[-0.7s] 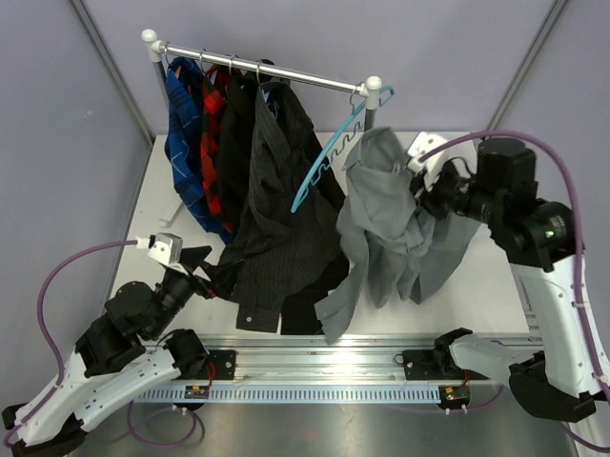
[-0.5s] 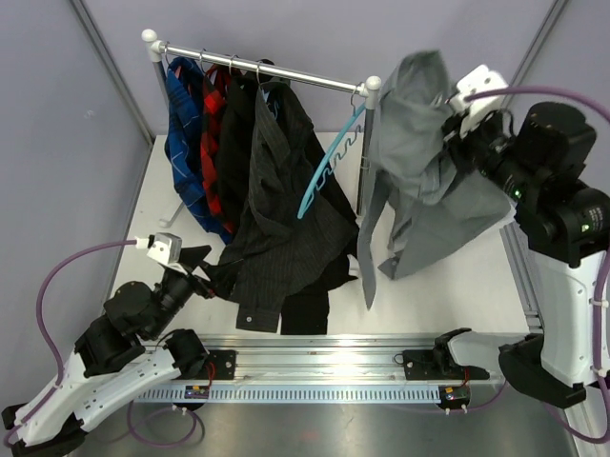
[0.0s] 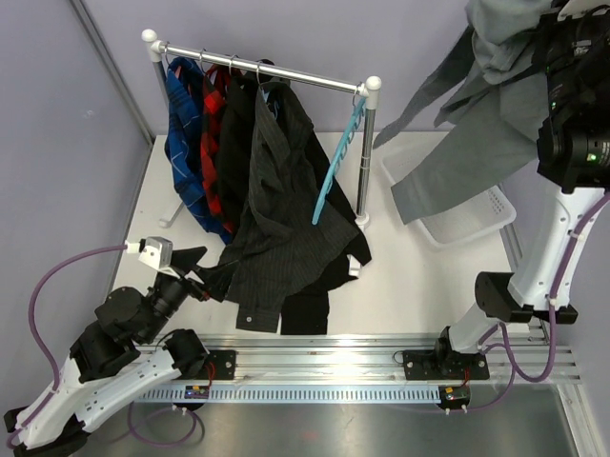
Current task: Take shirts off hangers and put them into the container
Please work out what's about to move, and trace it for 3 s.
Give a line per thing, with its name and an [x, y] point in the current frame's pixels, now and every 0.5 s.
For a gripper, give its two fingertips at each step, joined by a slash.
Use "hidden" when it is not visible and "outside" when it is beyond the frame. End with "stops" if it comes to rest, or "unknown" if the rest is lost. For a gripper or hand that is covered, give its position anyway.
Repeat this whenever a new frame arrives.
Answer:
gray shirt: [488, 109] [487, 120] [461, 170] [446, 197] stops
light blue hanger: [340, 155] [348, 157] [357, 155] [355, 155] [355, 157] [356, 158] [350, 158]
robot's left gripper: [206, 248]/[238, 260] [207, 248]/[239, 260] [205, 248]/[237, 260] [201, 239]/[233, 252] [220, 214]/[254, 226] [229, 203]/[265, 216] [221, 223]/[256, 235]
robot's right gripper: [555, 2]/[559, 2] [522, 34]/[525, 33] [470, 147]/[471, 147] [432, 216]/[433, 216] [437, 199]/[455, 196] [450, 159]/[479, 151] [447, 191]/[483, 191]

